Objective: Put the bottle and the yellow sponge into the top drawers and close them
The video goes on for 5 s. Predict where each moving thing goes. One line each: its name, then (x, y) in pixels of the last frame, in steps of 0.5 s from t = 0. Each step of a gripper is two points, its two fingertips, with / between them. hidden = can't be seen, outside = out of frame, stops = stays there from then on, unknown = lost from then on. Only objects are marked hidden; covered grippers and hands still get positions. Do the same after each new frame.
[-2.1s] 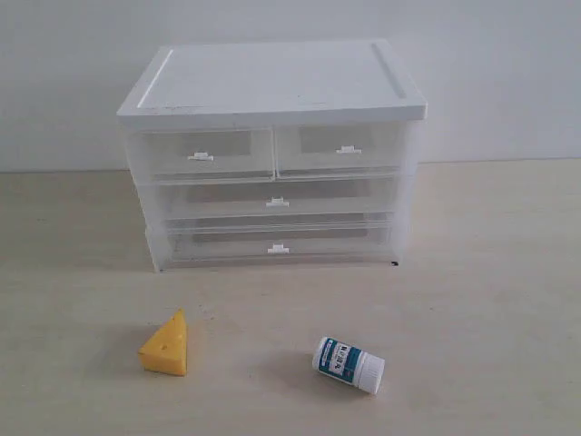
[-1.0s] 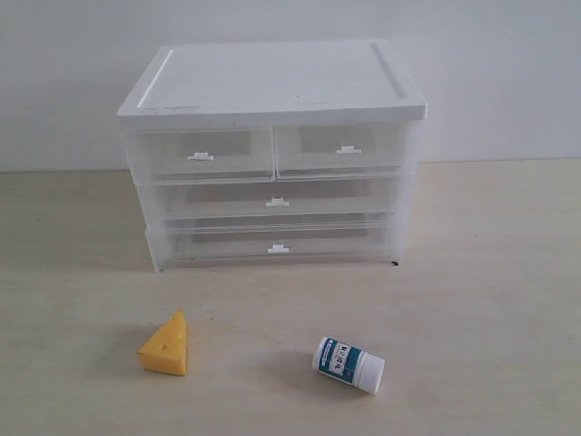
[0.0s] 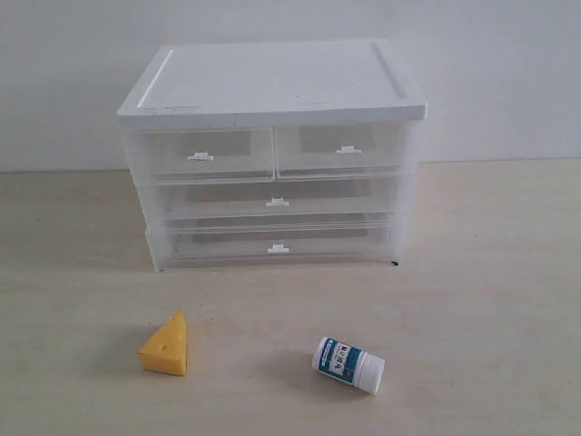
robot's left gripper: outside outside outside (48, 323)/(50, 323) (36, 309)/(38, 309) (19, 228)/(22, 228) (70, 170)/(73, 170) (113, 146)/(116, 147) (110, 141)/(113, 142) (111, 138)/(114, 139) (111, 137)/(114, 138)
robot's right gripper: outside outside outside outside outside outside (539, 102)/(539, 102) (426, 160)/(431, 147) (395, 72)/(397, 57) (388, 149)/(391, 135) (383, 186)/(383, 181)

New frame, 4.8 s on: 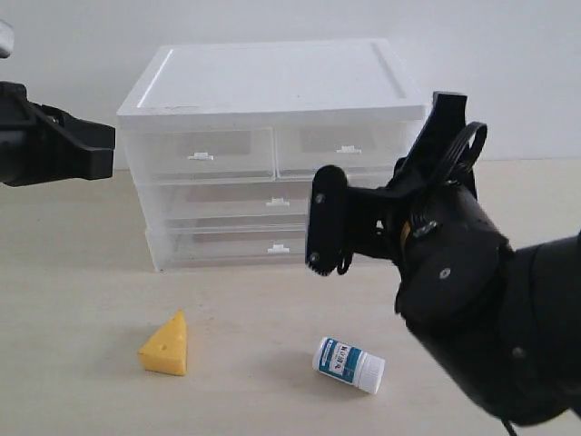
robot's right gripper: (409, 181)/(411, 169) (381, 186)/(382, 181) (395, 171)/(396, 166) (366, 79)/(368, 73) (345, 122)/(345, 116) (285, 160)/(285, 154) (314, 93)/(316, 87) (385, 89)/(387, 84) (362, 103)/(371, 74) (365, 79)/(379, 43) (432, 27)/outside

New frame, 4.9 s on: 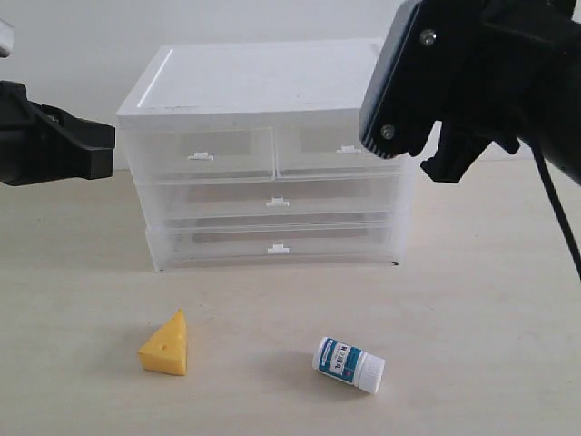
robot's left gripper: (111, 137)/(114, 138) (111, 137)/(114, 138) (111, 137)/(114, 138) (111, 137)/(114, 138) (111, 137)/(114, 138) (111, 137)/(114, 138) (115, 136)/(117, 137) (158, 155)/(160, 155) stops
robot's right gripper: (422, 32)/outside (420, 60)/(438, 23) (404, 78)/(417, 44) (377, 127)/(386, 95) (380, 183)/(384, 154) (355, 194)/(358, 170) (373, 172)/(378, 148) (372, 172)/(378, 148) (372, 172)/(378, 148) (371, 171)/(376, 147) (358, 172)/(363, 149)

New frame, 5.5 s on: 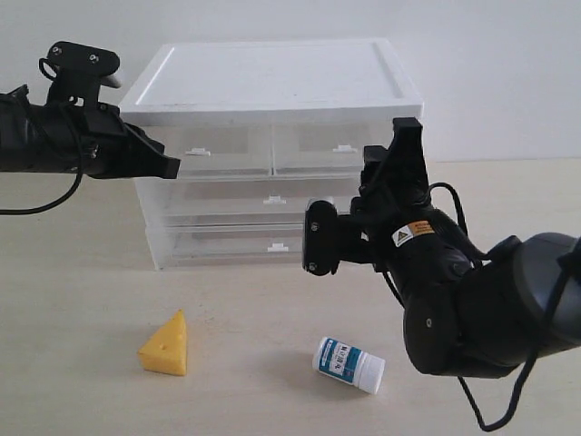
small clear plastic drawer: (338, 144) (338, 144) (338, 144) (338, 144) (338, 144) (339, 143) (339, 142) (340, 141) (342, 147) (344, 154) (347, 159)
robot's right gripper: (369, 172)/(372, 150) (353, 161)/(356, 135) (354, 180)/(357, 147) (353, 172)/(355, 140) (350, 157)/(353, 124) (351, 152)/(353, 129) (350, 156)/(351, 139) (351, 147)/(351, 147) (348, 154)/(348, 153) (360, 169)/(360, 169) (365, 195)/(365, 195)

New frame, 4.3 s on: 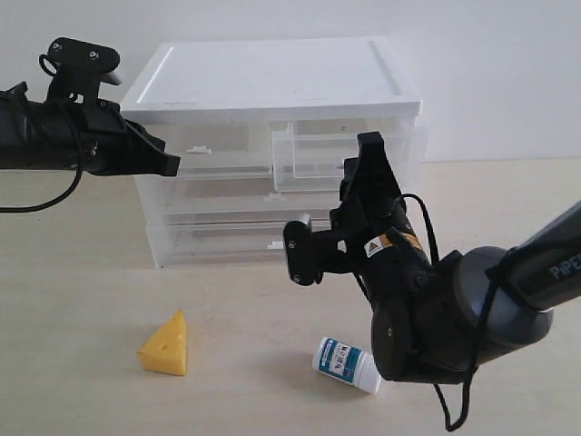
small clear plastic drawer: (343, 153) (346, 157) (348, 160) (348, 160) (348, 159) (346, 158) (346, 159) (346, 162) (352, 170) (352, 173) (351, 174)
robot's right gripper: (354, 167)/(354, 167) (373, 182)/(373, 181) (362, 200)/(362, 200) (363, 207)/(362, 183) (363, 177)/(362, 151) (365, 177)/(364, 153) (362, 172)/(362, 171) (361, 177)/(361, 176) (373, 185)/(373, 184) (368, 195)/(368, 194) (366, 197)/(367, 192)

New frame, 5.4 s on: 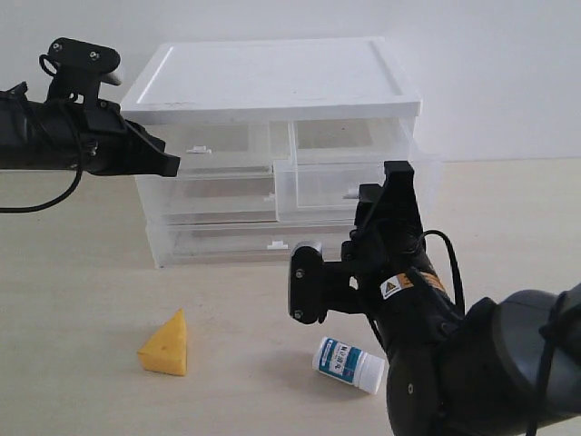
white bottle with blue label: (349, 365) (349, 365) (349, 365) (349, 365) (349, 365) (349, 365) (349, 365) (348, 365) (336, 350) (354, 300) (367, 262)
robot's right gripper: (365, 213)/(368, 188) (353, 237)/(364, 211) (397, 240)/(425, 215) (366, 270)/(396, 254) (356, 320)/(383, 300) (346, 333)/(376, 304) (322, 346)/(351, 318) (327, 374)/(356, 344) (329, 397)/(351, 373) (363, 356)/(390, 332) (358, 293)/(387, 268)

